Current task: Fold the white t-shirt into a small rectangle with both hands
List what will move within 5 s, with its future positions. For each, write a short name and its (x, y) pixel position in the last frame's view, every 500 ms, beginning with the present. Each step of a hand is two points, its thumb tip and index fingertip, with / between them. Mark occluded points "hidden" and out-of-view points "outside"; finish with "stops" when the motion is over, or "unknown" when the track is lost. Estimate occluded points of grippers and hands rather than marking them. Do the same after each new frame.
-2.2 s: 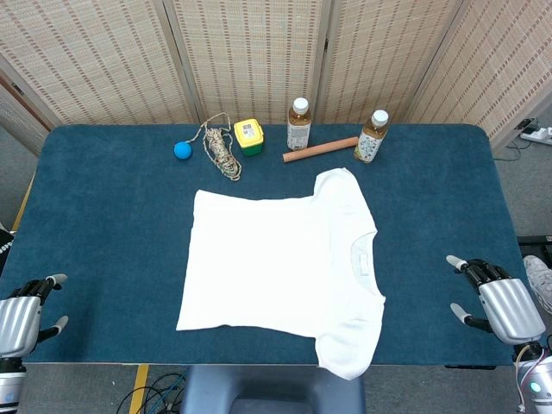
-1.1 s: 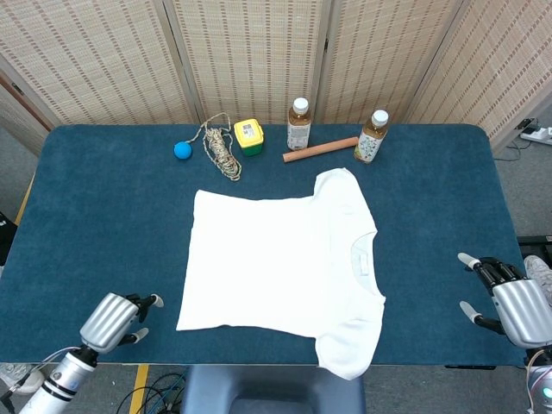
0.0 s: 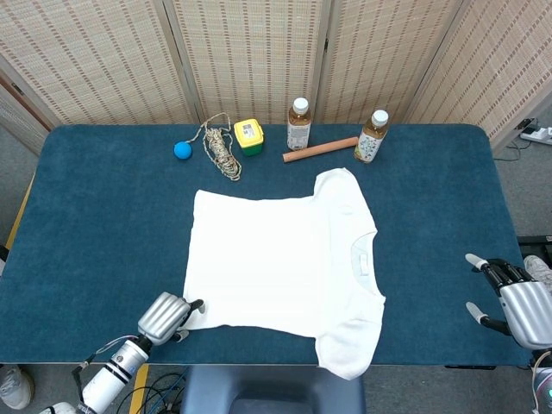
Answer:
left robot hand: (188, 332)/(203, 311) (188, 327)/(199, 311) (190, 324)/(198, 315) (192, 322)/(199, 316) (194, 320)/(199, 317) (194, 318)/(198, 315) stops
right robot hand: (467, 304)/(467, 256) (469, 304)/(469, 256) (470, 304)/(470, 256) (472, 304)/(472, 257) (469, 306)/(469, 259) (445, 314)/(437, 273) (409, 329)/(396, 308) (394, 342)/(384, 328) (386, 334)/(377, 320) (380, 329)/(372, 316) (376, 325)/(368, 317)

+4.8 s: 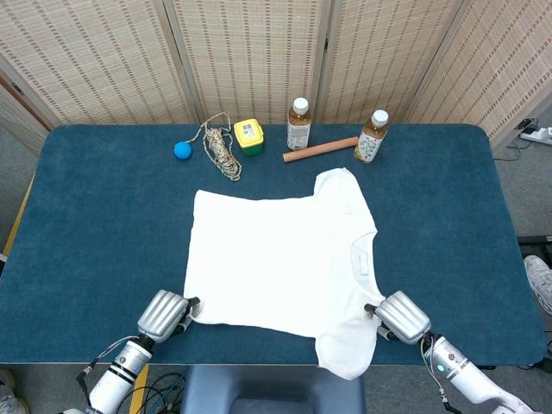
white t-shirt: (288, 267) (288, 267) (286, 264) (284, 260) (269, 275) (273, 304) (276, 301) (278, 288) (279, 281) stops
left robot hand: (191, 317)/(194, 314) (190, 316)/(192, 313) (182, 312)/(185, 309) (167, 308)/(171, 304) (138, 326)/(141, 323) (131, 361)/(135, 358) (137, 348)/(141, 345) (158, 310)/(161, 307) (174, 282)/(177, 278) (179, 266)/(185, 260) (183, 260)/(191, 252)
right robot hand: (378, 328)/(369, 317) (373, 322)/(367, 317) (374, 318)/(370, 313) (376, 317)/(373, 311) (375, 332)/(372, 326) (402, 357)/(398, 350) (403, 356)/(400, 349) (395, 328)/(392, 321) (383, 303)/(379, 295) (369, 281)/(364, 275) (367, 276)/(362, 270)

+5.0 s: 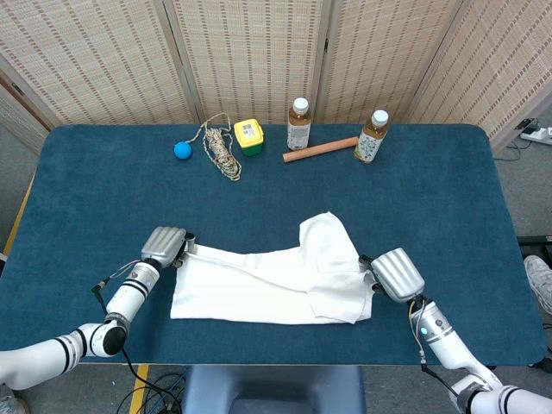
left robot hand: (183, 260)/(191, 252) (182, 253)/(189, 244) (175, 252)/(183, 216) (166, 250)/(170, 211) (158, 252)/(160, 209) (151, 253)/(152, 209) (148, 258)/(149, 214) (144, 260)/(144, 217) (138, 261)/(138, 218) (135, 263)/(134, 219) (131, 263)/(130, 219)
right robot hand: (367, 276)/(362, 270) (367, 273)/(361, 267) (361, 268)/(356, 260) (358, 265)/(353, 252) (365, 265)/(356, 233) (369, 276)/(360, 245) (362, 313)/(354, 296) (355, 311)/(349, 300) (352, 302)/(348, 296) (354, 287)/(350, 284) (351, 262)/(347, 254)

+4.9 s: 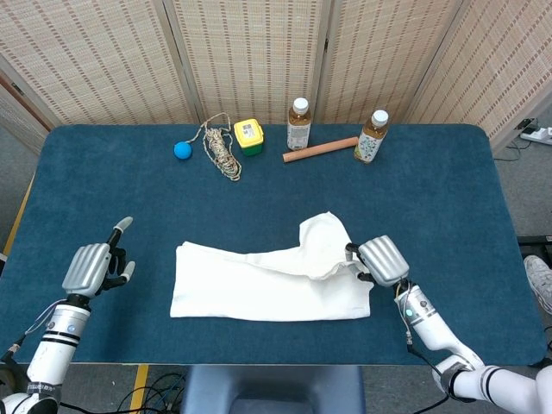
left robot hand: (133, 262)/(131, 218) (126, 264)/(123, 220) (120, 266)/(117, 223) (119, 267)/(116, 224) (118, 268)/(115, 225) (117, 270)/(114, 227) (118, 270)/(115, 226) (119, 271)/(117, 227) stops
right robot hand: (352, 267)/(348, 260) (347, 241)/(343, 234) (339, 229)/(336, 220) (334, 224)/(326, 204) (329, 225)/(318, 199) (325, 231)/(316, 212) (325, 231)/(319, 220) (329, 241)/(324, 231) (339, 264)/(335, 255) (348, 287)/(337, 271) (358, 287)/(345, 268)

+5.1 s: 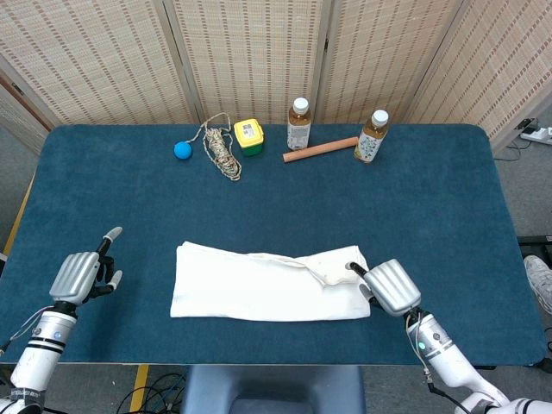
white t-shirt: (272, 285) (272, 285) (272, 285) (272, 285) (272, 285) (272, 285) (272, 285) (272, 285) (273, 284) (272, 284) (253, 282)
left robot hand: (120, 271)/(121, 228) (126, 279)/(141, 251) (156, 280)/(177, 259) (172, 279)/(193, 262) (176, 279)/(195, 265) (182, 278)/(203, 265) (185, 278)/(195, 273) (186, 276)/(195, 273) (186, 275)/(194, 273) (181, 275)/(188, 273) (152, 272)/(160, 269)
right robot hand: (361, 285)/(348, 267) (390, 270)/(380, 255) (402, 273)/(393, 258) (410, 275)/(401, 259) (413, 276)/(405, 260) stops

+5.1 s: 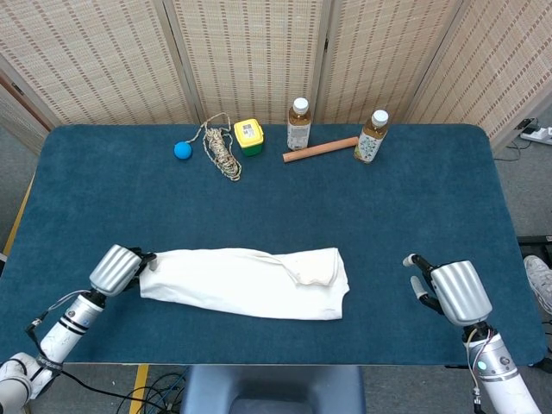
white t-shirt: (248, 282) (198, 279) (189, 280) (205, 281) (220, 281) (227, 281) stops
left robot hand: (145, 271)/(154, 267) (95, 268)/(102, 264) (97, 267)/(105, 262) (148, 270)/(156, 263) (200, 274)/(208, 266) (238, 279)/(246, 272) (257, 281)/(268, 266) (261, 278)/(280, 239) (256, 272)/(277, 223) (223, 275)/(241, 227) (157, 266)/(162, 222)
right robot hand: (413, 278)/(405, 264) (408, 279)/(399, 265) (412, 279)/(403, 264) (423, 279)/(414, 264) (435, 280)/(426, 265) (442, 280)/(433, 265) (446, 280)/(437, 265) (448, 280)/(440, 265) (449, 279)/(441, 263) (449, 278)/(441, 262) (461, 279)/(452, 265)

